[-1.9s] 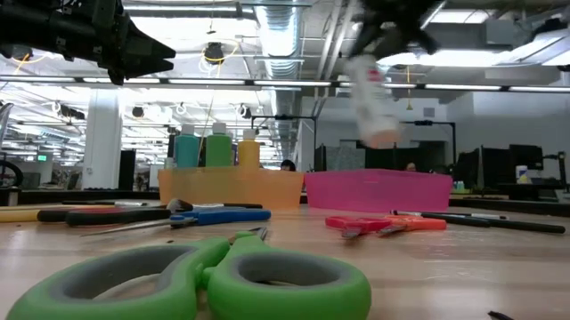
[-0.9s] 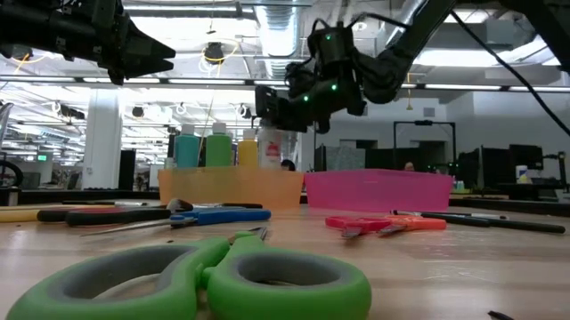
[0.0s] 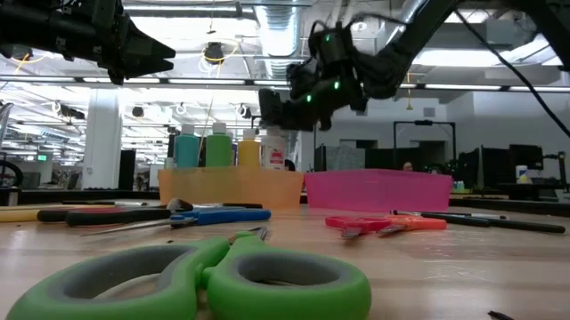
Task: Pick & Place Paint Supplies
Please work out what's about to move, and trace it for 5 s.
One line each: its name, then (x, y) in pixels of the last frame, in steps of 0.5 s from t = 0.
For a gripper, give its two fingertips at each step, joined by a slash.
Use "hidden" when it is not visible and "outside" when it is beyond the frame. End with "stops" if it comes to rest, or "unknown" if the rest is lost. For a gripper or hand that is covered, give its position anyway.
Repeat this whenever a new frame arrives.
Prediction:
robot's right gripper: (259, 118)/(276, 123) (284, 13)/(296, 30) outside outside outside outside outside outside outside outside outside/(373, 9)

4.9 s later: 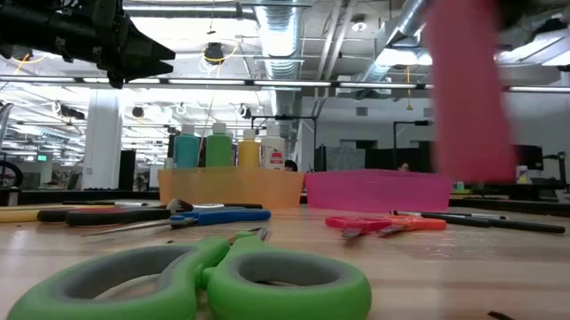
pink paint bottle: (468, 78) (297, 62) (240, 112) (242, 135) (244, 159) (244, 164) stops
robot's right gripper: outside/(410, 15) (285, 23)/(289, 32) (228, 77)/(234, 82) (224, 125)/(232, 127) (224, 124)/(236, 129) (228, 82)/(244, 90) outside/(316, 8) (356, 28)/(365, 43) (283, 76)/(284, 77) (240, 110)/(240, 110) (238, 115)/(238, 115)

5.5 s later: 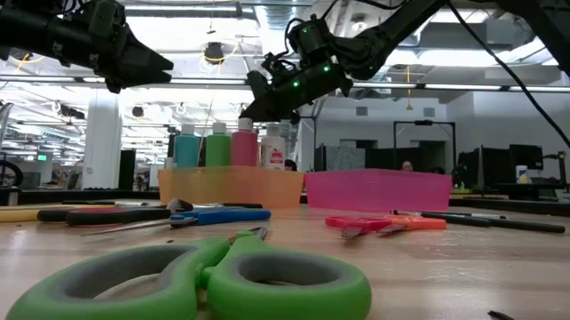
robot's right gripper: (239, 123)/(239, 123) (236, 116)/(236, 116) (293, 52)/(295, 55) (383, 53)/(387, 58) (431, 141)/(435, 142) (446, 182)/(452, 178) (439, 198)/(445, 194) (444, 219)/(448, 214) (449, 219)/(450, 217) (448, 214)/(448, 214) (460, 197)/(461, 197)

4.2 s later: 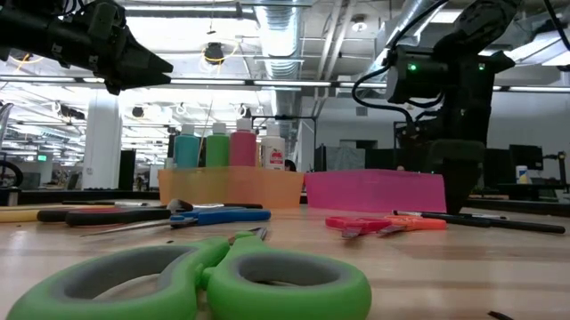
black-handled paintbrush: (460, 215) (457, 215) (454, 215) (440, 205) (412, 178) (384, 152) (325, 78) (258, 15) (223, 17) (211, 21) (212, 22)
robot's left gripper: (171, 80)/(173, 70) (171, 80)/(173, 70) (171, 80)/(173, 70) (171, 80)/(173, 70) (171, 80)/(173, 70) (171, 80)/(173, 70) (176, 63)/(175, 47) (176, 36)/(160, 5) (210, 40)/(194, 8) (217, 26)/outside (225, 28)/(216, 11)
robot's right gripper: (450, 218)/(450, 217) (441, 201)/(441, 201) (472, 208)/(478, 209) (493, 231)/(500, 229) (498, 230)/(498, 230) (462, 204)/(462, 204) (324, 88)/(324, 88) (266, 30)/(266, 30) (224, 60)/(224, 60) (219, 56)/(219, 56) (219, 55)/(219, 55)

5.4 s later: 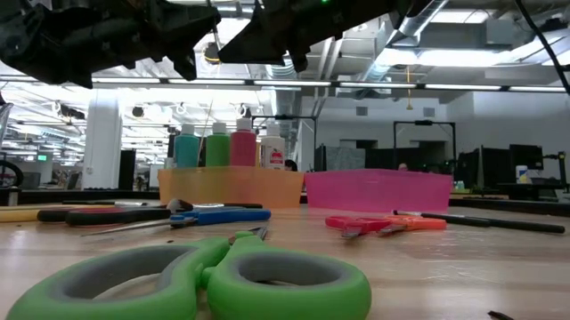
black-handled paintbrush: (214, 24) (210, 29) (175, 31) hidden hidden hidden hidden hidden hidden hidden hidden
robot's left gripper: (219, 16)/(218, 15) (216, 28)/(216, 27) (174, 44)/(173, 43) outside outside outside outside outside (159, 28)/(154, 17) (157, 148)/(156, 145) (155, 181)/(151, 180)
robot's right gripper: (220, 58)/(220, 58) (231, 60)/(239, 67) (264, 78)/(271, 85) (272, 91)/(278, 95) (272, 92)/(278, 96) (273, 93)/(278, 97) (272, 93)/(278, 97) (273, 91)/(278, 96) (277, 95)/(281, 100) stops

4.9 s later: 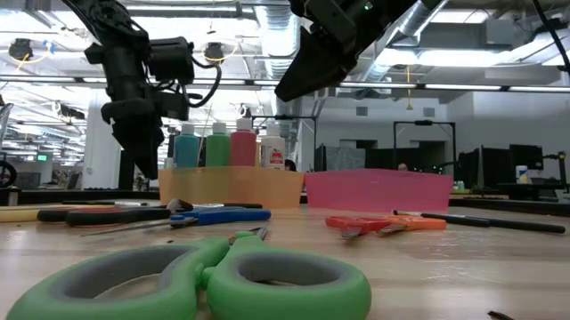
black-handled paintbrush: (105, 204) (105, 204) (105, 204) (104, 204) (103, 204) (108, 197) (130, 152) (140, 77) hidden hidden hidden
robot's left gripper: (154, 178)/(151, 176) (154, 192)/(148, 191) (154, 196)/(147, 196) (149, 206)/(141, 207) (149, 206)/(146, 207) (149, 205)/(149, 205) (174, 139)/(174, 139) (185, 32)/(185, 32) outside outside outside

